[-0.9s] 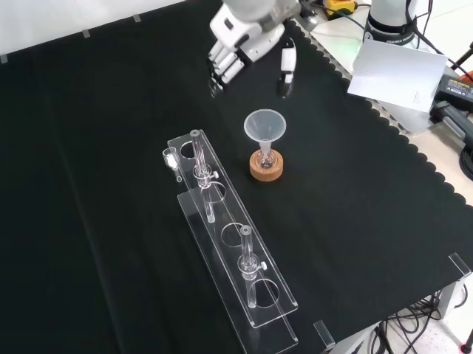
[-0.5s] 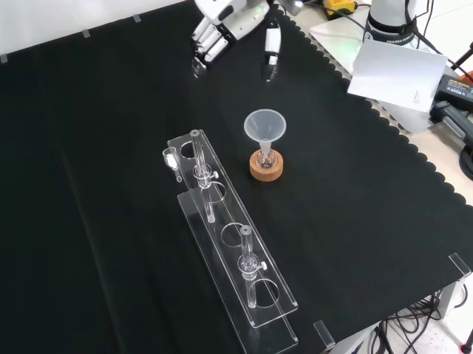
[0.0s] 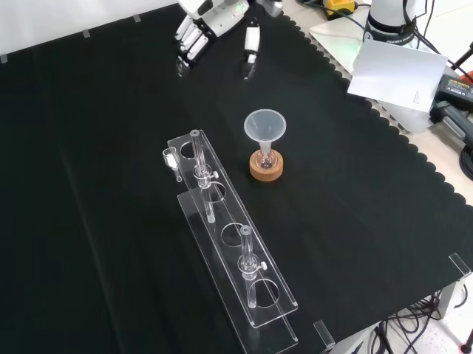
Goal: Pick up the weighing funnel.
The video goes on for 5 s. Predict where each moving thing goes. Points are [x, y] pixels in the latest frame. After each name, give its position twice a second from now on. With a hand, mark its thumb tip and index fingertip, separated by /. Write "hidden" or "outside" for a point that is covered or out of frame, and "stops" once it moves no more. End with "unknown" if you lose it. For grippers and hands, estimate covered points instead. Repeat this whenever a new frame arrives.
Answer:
white robot hand: [246, 77]/[182, 74] [228, 77]/[171, 76] [211, 103]/[158, 103] [205, 125]/[152, 126] [203, 139]/[150, 141] [202, 146]/[151, 149] [199, 150]/[149, 155] [195, 151]/[146, 157] [193, 152]/[146, 159] stops

